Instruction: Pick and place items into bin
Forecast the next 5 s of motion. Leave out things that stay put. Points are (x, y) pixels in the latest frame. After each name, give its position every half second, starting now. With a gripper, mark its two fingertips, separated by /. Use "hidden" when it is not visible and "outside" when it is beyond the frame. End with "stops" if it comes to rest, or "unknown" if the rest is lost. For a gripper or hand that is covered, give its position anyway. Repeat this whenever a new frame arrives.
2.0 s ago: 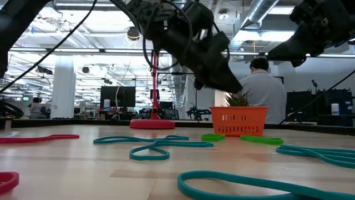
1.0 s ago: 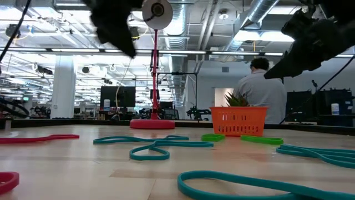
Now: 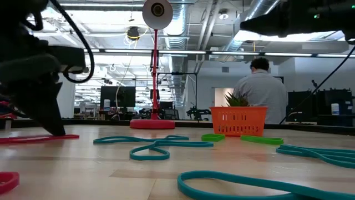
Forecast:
red rubber band: (37, 138) (93, 114) (150, 90) (195, 71) hidden hidden hidden hidden hidden hidden hidden
green rubber band: (262, 139) (262, 139) (262, 139) (262, 139) (262, 139) (262, 139) (262, 139) (262, 139) (262, 139) (262, 139) (252, 139)
robot's left gripper: (60, 136)/(61, 137) (66, 138)/(67, 138) (133, 92)/(133, 92) (202, 35)/(202, 35) (223, 53)/(223, 53) (219, 72)/(220, 71) (218, 66)/(221, 63) (177, 36)/(179, 34) (147, 20)/(148, 17) (144, 16)/(146, 13) (140, 20)/(142, 18)
robot's right gripper: (240, 25)/(239, 26) (236, 33)/(236, 34) (236, 33)/(236, 34) (236, 34)/(236, 36) (236, 34)/(236, 35) (236, 35)/(236, 36) (236, 39)/(237, 39) (243, 33)/(242, 35) (264, 53)/(261, 56) (281, 138)/(277, 137) (272, 149)/(269, 147)

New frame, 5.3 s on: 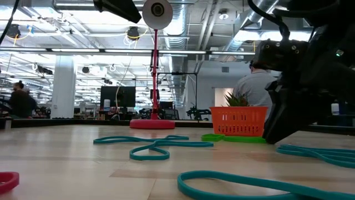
green rubber band: (246, 139) (245, 139) (238, 83) (237, 104) hidden hidden hidden hidden hidden hidden hidden
green rubber band: (213, 137) (213, 137) (213, 137) (213, 137) (213, 137) (213, 137) (213, 137) (213, 137) (224, 89) (233, 87) hidden
robot's left gripper: (139, 22)/(140, 20) (136, 25)/(138, 23) (136, 24)/(138, 21) (135, 24)/(138, 21) (134, 25)/(137, 23) (134, 26)/(136, 23) (133, 27)/(135, 24) (132, 27)/(134, 25) (132, 27)/(134, 25) (132, 27)/(134, 25) (127, 32)/(129, 29)
robot's right gripper: (269, 144)/(266, 142) (266, 149)/(265, 148) (244, 65)/(244, 65) (240, 101)/(240, 101) (244, 120)/(243, 118) (241, 75)/(233, 76) (221, 128)/(211, 124) (216, 147)/(208, 142) (205, 100)/(205, 100) (239, 75)/(239, 75) (236, 118)/(236, 117)

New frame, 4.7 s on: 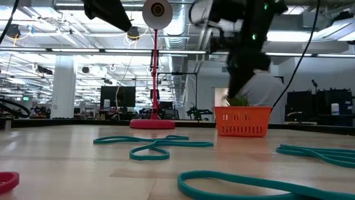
yellow rubber band: hidden hidden hidden hidden hidden hidden hidden hidden (105, 56) (129, 50) (123, 63)
robot's left gripper: (129, 30)/(131, 28) (127, 32)/(129, 29) (125, 32)/(126, 29) (90, 40)/(86, 33) outside outside outside (35, 49)/(35, 49) (110, 4)/(110, 4) (130, 6)/(130, 6) (131, 7)/(131, 7)
robot's right gripper: (230, 99)/(230, 98) (239, 122)/(238, 121) (232, 96)/(229, 96) (248, 84)/(240, 85) (228, 60)/(221, 63) (212, 42)/(206, 48) (209, 40)/(203, 46) (174, 7)/(170, 15) (116, 2)/(118, 12) (103, 3)/(105, 13) (117, 40)/(117, 41)

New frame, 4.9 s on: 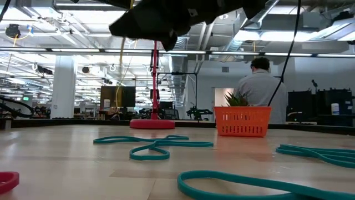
yellow rubber band: (123, 57) (124, 89) (213, 81) (231, 103) hidden hidden hidden hidden hidden hidden hidden
teal rubber band: (322, 155) (322, 155) (322, 155) (322, 155) (322, 155) (322, 155) (322, 155) (322, 155) (318, 156) (269, 116) (250, 100)
robot's left gripper: (131, 6)/(131, 6) (131, 22)/(131, 20) (124, 33)/(124, 31) (120, 40)/(121, 38) (118, 42)/(119, 40) (119, 41)/(120, 39) (119, 41)/(122, 37) stops
robot's right gripper: (112, 30)/(113, 31) (126, 56)/(126, 56) (206, 56)/(206, 56) (236, 96)/(236, 95) (234, 97)/(235, 95) (301, 61)/(289, 64) (290, 145)/(280, 139) (306, 151)/(294, 146) (293, 171)/(283, 165) (256, 86)/(255, 86) (242, 49)/(242, 49)

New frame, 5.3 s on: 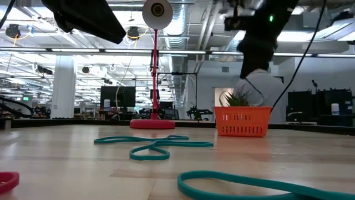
teal rubber band: (140, 139) (140, 139) (140, 139) (140, 139) (139, 140) (173, 108) (207, 79) (219, 77) (226, 81) (230, 90) (231, 100)
robot's left gripper: (121, 41)/(123, 37) (119, 43)/(121, 39) (118, 56)/(120, 52) (127, 122)/(129, 125) (130, 140)/(130, 143) (164, 105)/(164, 105) (217, 45)/(217, 45) (226, 83)/(226, 83) (244, 45)/(244, 45) (239, 72)/(239, 72) (238, 86)/(240, 86)
robot's right gripper: (241, 78)/(242, 78) (241, 99)/(241, 96) (229, 67)/(227, 68) outside outside outside outside (284, 42)/(278, 46) (277, 70)/(273, 73) (279, 73)/(274, 76) (279, 74)/(275, 77)

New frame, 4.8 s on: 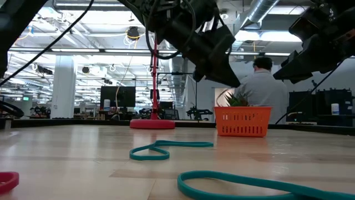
red rubber band: (4, 182) (4, 182) (4, 182) (4, 182) (4, 182) (4, 182) (5, 183) (5, 183) (5, 182) (45, 156) (123, 118)
robot's left gripper: (239, 85)/(239, 84) (243, 83)/(245, 80) (252, 14)/(254, 9) outside (44, 26)/(35, 11) (26, 90)/(6, 78) outside outside outside (95, 104)/(95, 104) (135, 85)/(135, 85)
robot's right gripper: (279, 74)/(275, 77) (279, 75)/(275, 78) (277, 74)/(273, 77) (278, 75)/(274, 78) (272, 74)/(268, 77) (263, 76)/(261, 79) (263, 76)/(261, 79) (263, 76)/(261, 79) (264, 78)/(262, 81) (263, 78)/(261, 80) (266, 74)/(263, 77)

